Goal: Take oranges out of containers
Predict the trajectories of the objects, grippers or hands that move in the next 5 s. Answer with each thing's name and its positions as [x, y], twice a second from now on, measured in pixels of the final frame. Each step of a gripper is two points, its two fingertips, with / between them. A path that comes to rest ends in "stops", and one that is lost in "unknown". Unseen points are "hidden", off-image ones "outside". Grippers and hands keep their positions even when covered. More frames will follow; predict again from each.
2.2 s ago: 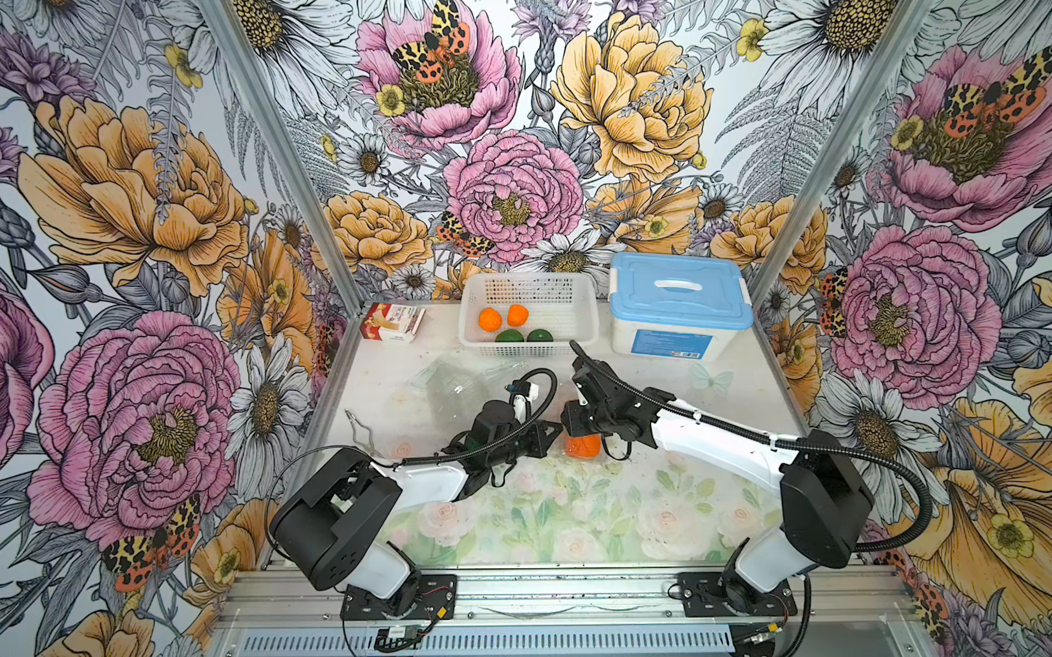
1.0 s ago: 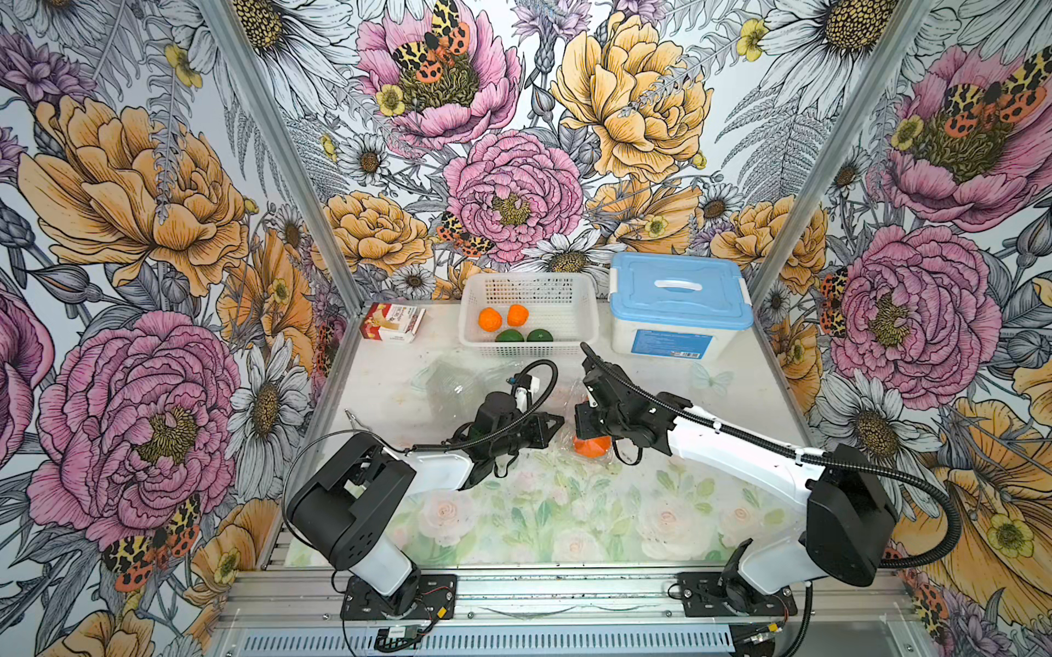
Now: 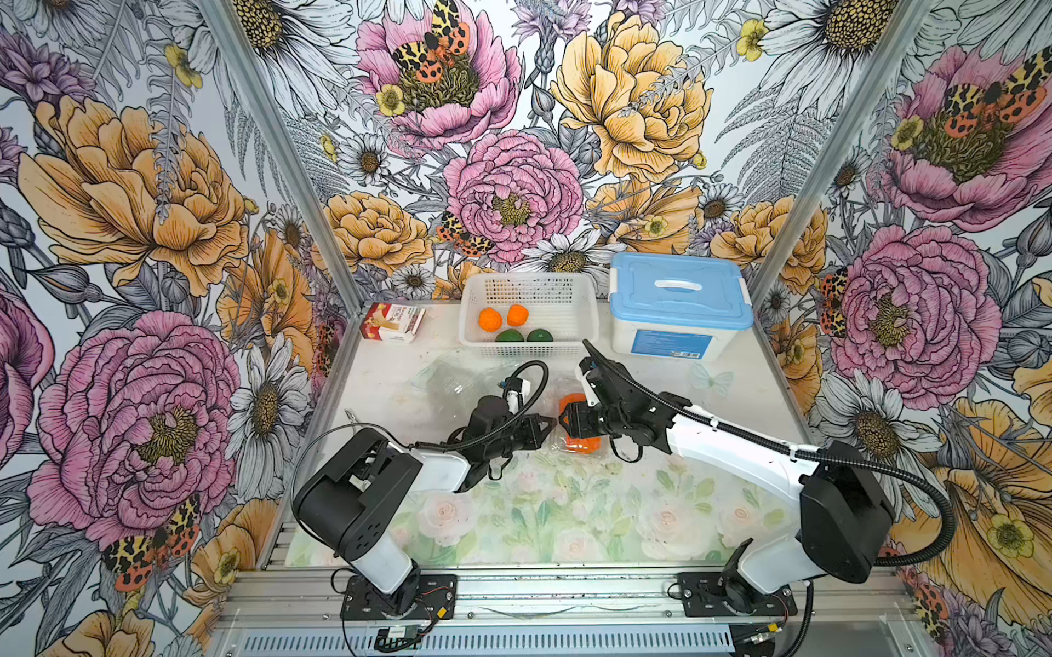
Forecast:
robot's left gripper: [555, 422]/[556, 422] [563, 425]/[564, 425] [561, 424]/[562, 424] [559, 428]/[560, 429] [554, 424]/[555, 424] [548, 420]/[549, 420] [541, 420]/[549, 419] [532, 406]/[551, 407] [495, 396]/[526, 403] [485, 402]/[520, 409] [486, 404]/[522, 411]
robot's right gripper: [561, 419]/[583, 416] [559, 421]/[582, 417] [561, 416]/[576, 412] [566, 416]/[567, 416] [572, 414]/[572, 414] [588, 404]/[589, 404] [605, 403]/[624, 404] [614, 391]/[640, 393] [570, 424]/[603, 417] [550, 444]/[588, 433] [553, 445]/[588, 435]

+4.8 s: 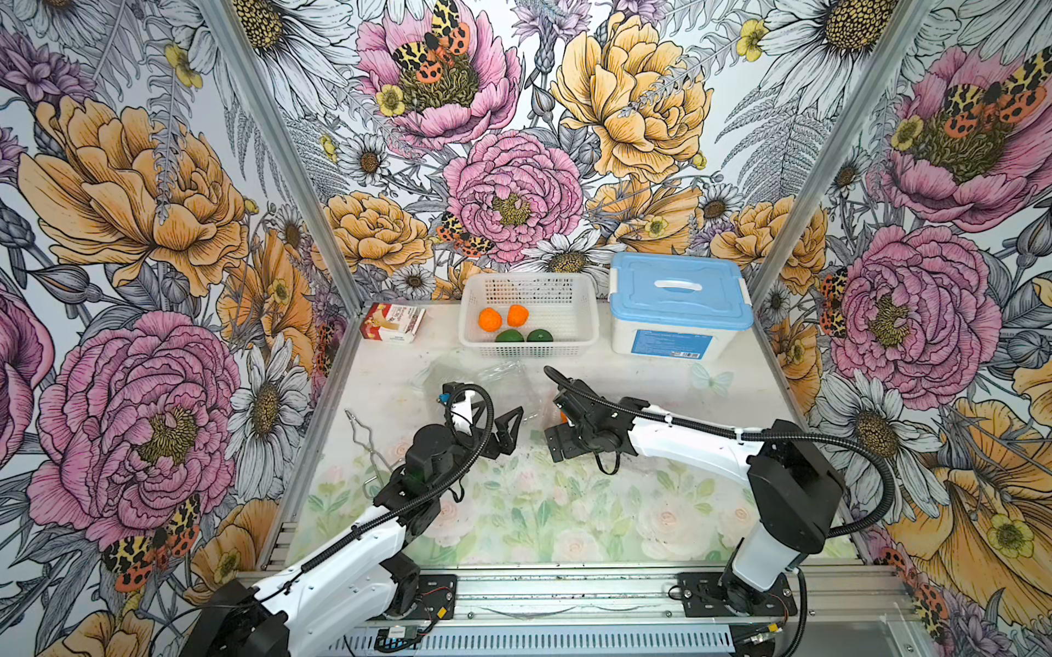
orange: [570, 435] [572, 433] [574, 431] [576, 429] [578, 427] [580, 426] [580, 402] [575, 343] [572, 337] [569, 331] [568, 329]
orange: [574, 411] hidden hidden hidden hidden hidden [592, 406] stops
clear plastic clamshell container: [592, 425] [598, 427] [603, 428] [608, 429] stops
robot's right gripper: [550, 444]/[587, 433] [555, 439]/[589, 430] [559, 423]/[595, 415] [569, 418]/[603, 414] [563, 425]/[595, 421] [566, 423]/[590, 420] [569, 402]/[592, 400] [569, 331]/[590, 333] [569, 312]/[596, 316] [575, 338]/[606, 337] [584, 398]/[614, 394]

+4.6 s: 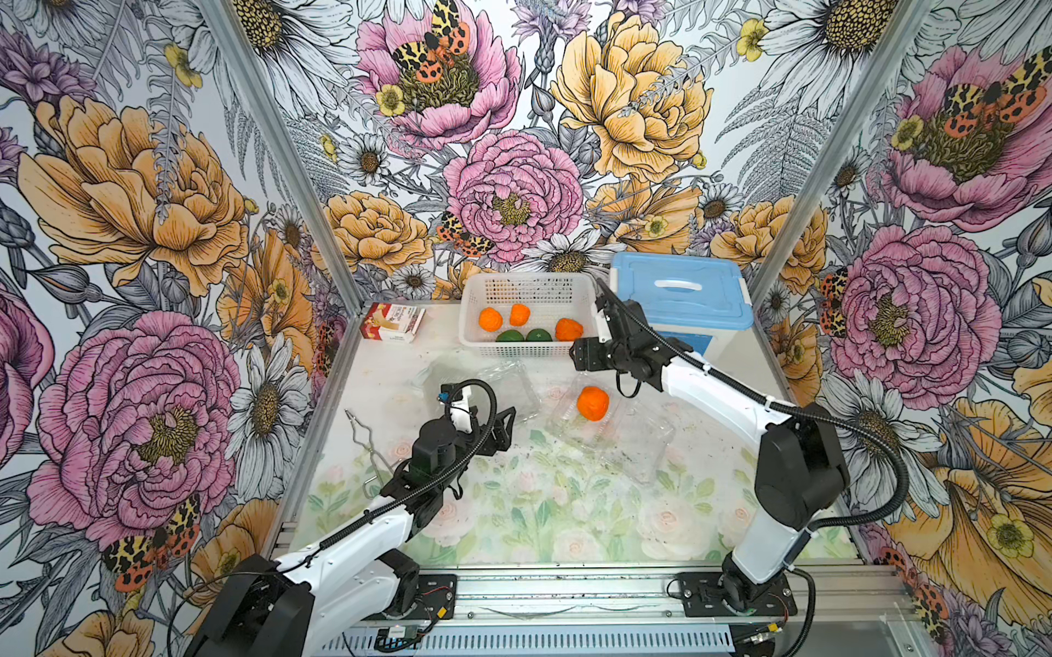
orange: [592, 402] [594, 401] [595, 397] [598, 404] [600, 404] [583, 358] [562, 311] [554, 306] stops
robot's left gripper: [477, 408]/[513, 410] [477, 408]/[513, 410] [478, 411]/[514, 412] [478, 412]/[514, 413] [479, 412]/[514, 413] [477, 412]/[513, 413] [428, 396]/[464, 387] [375, 389]/[411, 373] [375, 398]/[414, 387] [382, 397]/[422, 388] [386, 391]/[426, 385]
robot's right gripper: [573, 350]/[604, 348] [586, 397]/[615, 394] [583, 406]/[613, 402] [585, 395]/[607, 392] [586, 394]/[607, 392] [572, 324]/[592, 324] [574, 306]/[610, 306] [654, 369]/[695, 374] [691, 368]/[735, 378] [698, 380]/[741, 389] [693, 382]/[736, 390]

